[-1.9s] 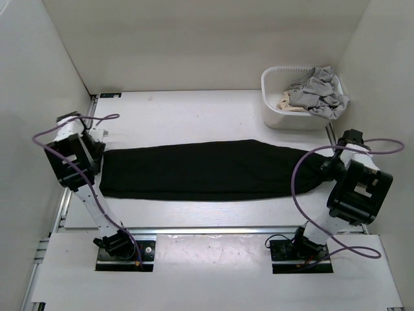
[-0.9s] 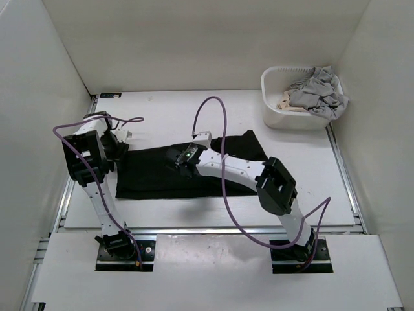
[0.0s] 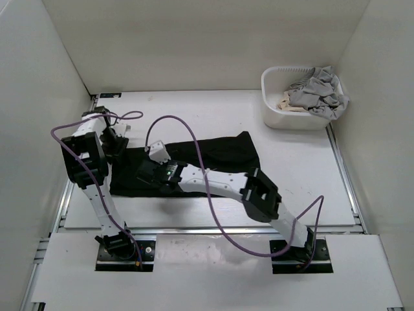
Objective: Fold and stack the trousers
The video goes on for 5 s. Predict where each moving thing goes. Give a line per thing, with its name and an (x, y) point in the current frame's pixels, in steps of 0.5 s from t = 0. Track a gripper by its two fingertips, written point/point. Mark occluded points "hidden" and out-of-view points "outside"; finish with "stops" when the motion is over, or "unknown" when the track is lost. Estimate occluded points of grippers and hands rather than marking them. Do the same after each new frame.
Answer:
black trousers: (190, 168) (191, 168) (191, 168) (190, 169) (190, 169) (207, 169) (232, 167) (242, 166) (224, 165) (217, 166) (214, 167)
robot's left gripper: (113, 163)/(122, 165) (122, 122)/(133, 129) (182, 143)/(190, 153) (182, 159)/(182, 160) (177, 155)/(185, 160) (147, 134)/(161, 141) (148, 158)/(162, 163) (180, 157)/(192, 163) (185, 156)/(196, 160) (184, 156)/(194, 159) (171, 148)/(184, 153)
robot's right gripper: (166, 178)/(183, 169) (237, 141)/(258, 144) (249, 161)/(264, 169) (252, 165)/(253, 165) (248, 162)/(255, 166) (255, 165)/(255, 165) (303, 148)/(303, 148) (244, 133)/(244, 133) (206, 148)/(206, 148) (191, 148)/(191, 148) (180, 157)/(192, 153)

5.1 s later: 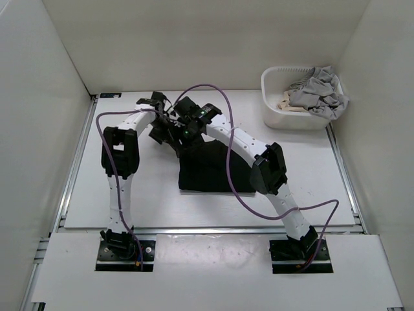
black trousers: (214, 167) (217, 166) (217, 166) (214, 162) (202, 155) (196, 153) (196, 152) (196, 162) (197, 171) stops
robot's left gripper: (163, 144)/(176, 150) (175, 118)/(185, 132) (210, 146)/(213, 160) (210, 149)/(210, 149) (177, 131)/(179, 132) (176, 133)/(180, 134) (168, 130)/(170, 131) (163, 142)/(164, 142) (157, 143)/(168, 142) (160, 173)/(169, 175) (164, 182)/(164, 182)
robot's right gripper: (177, 157)/(190, 152) (235, 129)/(252, 132) (243, 171)/(258, 175) (242, 179)/(245, 180) (243, 183)/(244, 183) (232, 157)/(245, 161) (230, 163)/(230, 163) (231, 176)/(231, 176) (230, 177)/(242, 179) (224, 144)/(236, 147) (225, 148)/(228, 149)

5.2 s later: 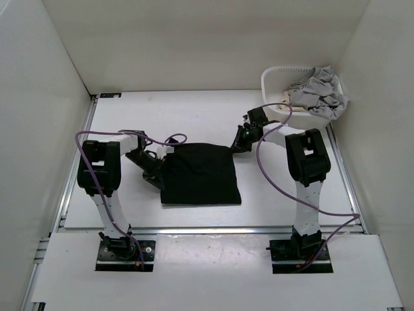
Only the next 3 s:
robot's left gripper: (165, 190)/(165, 190) (161, 194)/(161, 194) (155, 175)/(163, 177) (171, 143)/(179, 145) (177, 147)/(177, 147) (164, 137)/(174, 140) (91, 144)/(111, 143)
robot's right gripper: (229, 152)/(229, 152) (234, 148)/(234, 148) (227, 143)/(237, 147) (232, 145)/(245, 148) (235, 173)/(247, 176) (243, 157)/(262, 161) (292, 139)/(311, 149)

